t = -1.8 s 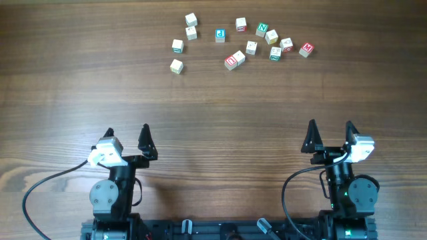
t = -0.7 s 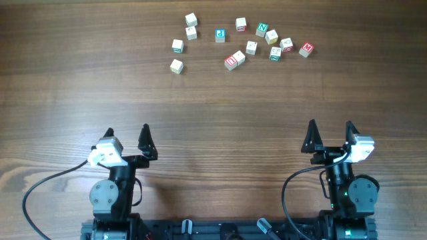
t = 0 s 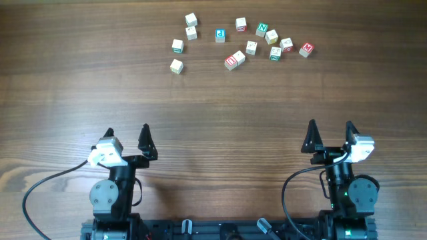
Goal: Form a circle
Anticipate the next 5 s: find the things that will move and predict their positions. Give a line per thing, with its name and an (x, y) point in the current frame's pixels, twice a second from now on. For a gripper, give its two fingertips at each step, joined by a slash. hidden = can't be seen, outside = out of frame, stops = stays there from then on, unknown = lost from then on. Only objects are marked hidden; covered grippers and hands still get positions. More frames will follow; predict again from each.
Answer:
white block with red letter face: (231, 63) (231, 63) (231, 63) (231, 63) (231, 63) (231, 63) (231, 63) (231, 63) (230, 62) (234, 47) (274, 70)
robot's left gripper: (112, 129)/(145, 125) (105, 125)/(141, 122) (101, 111)/(137, 106) (110, 43)/(148, 40) (168, 17)/(201, 20) (219, 38)/(240, 58) (222, 52)/(240, 72) (222, 51)/(239, 70) (225, 58)/(232, 66) (226, 52)/(231, 56) (281, 69)/(285, 76)

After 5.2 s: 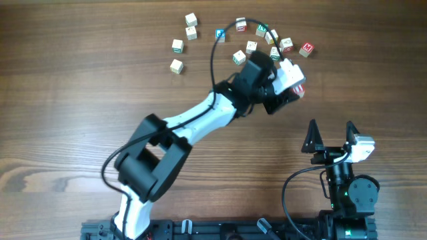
white block with red letter face: (298, 91) (310, 105) (309, 112) (312, 115) (312, 113) (313, 113) (315, 113) stops
robot's left gripper: (294, 88)/(298, 96) (307, 103)/(311, 110) (308, 101)/(316, 112) (309, 106)/(313, 112) (302, 105)/(302, 105) (313, 115)/(313, 115) (301, 108)/(301, 108) (307, 104)/(307, 104) (311, 110)/(312, 110) (303, 111)/(303, 111) (313, 116)/(313, 116)

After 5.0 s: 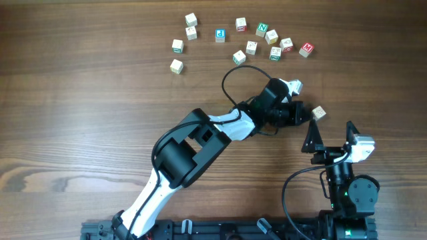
robot's left gripper: (313, 116)/(313, 116) (306, 111)/(306, 111) (311, 110)/(311, 110) (316, 112)/(317, 112) (309, 104)/(310, 104) (315, 109)/(315, 109) (315, 110)/(315, 110) (322, 111)/(322, 111) (302, 76)/(303, 75) (255, 27)/(278, 22) (245, 27)/(268, 33)

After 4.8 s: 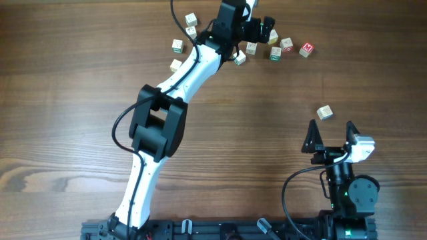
white picture block: (252, 48) hidden hidden hidden (288, 27) hidden hidden hidden hidden (319, 94) (319, 94)
robot's left gripper: (246, 16)/(273, 22) (246, 37)/(262, 42) (244, 39)/(263, 46) (249, 41)/(257, 45) (259, 14)/(267, 19) (323, 55)/(330, 61) (318, 87)/(325, 94) (308, 73)/(321, 85) (244, 34)/(273, 47) (142, 63)/(180, 68) (96, 79)/(136, 75)
robot's right gripper: (318, 119)/(352, 122) (318, 119)/(352, 122) (318, 119)/(352, 122) (318, 119)/(352, 122) (318, 119)/(352, 122) (318, 119)/(352, 122) (318, 119)/(352, 122) (318, 119)/(352, 122) (319, 119)/(352, 122) (322, 118)/(348, 124) (325, 116)/(330, 125)

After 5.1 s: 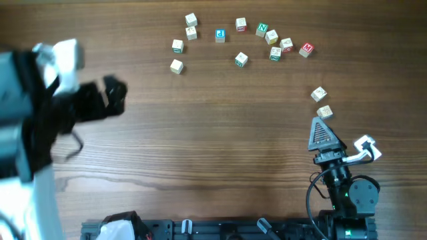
robot's left gripper: (82, 93)/(123, 86) (67, 134)/(109, 121) (61, 150)/(105, 135) stops
robot's right gripper: (321, 117)/(327, 125) (304, 96)/(319, 107) (292, 74)/(307, 90) (297, 48)/(316, 61) (297, 53)/(320, 65) (277, 52)/(304, 62) (263, 48)/(288, 57) (264, 52)/(282, 57) (269, 51)/(276, 54) (299, 38)/(307, 41) (345, 77)/(353, 80)

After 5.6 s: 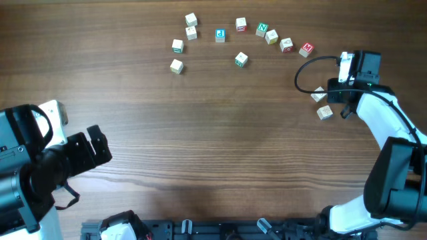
robot's right gripper: (334, 89)/(345, 89) (326, 101)/(348, 100) (340, 82)/(374, 89) (318, 71)/(338, 89) (311, 86)/(328, 106) (284, 109)/(306, 123) (264, 109)/(291, 116) (268, 112)/(297, 117) (297, 103)/(329, 107) (315, 98)/(344, 107) (331, 97)/(355, 105)

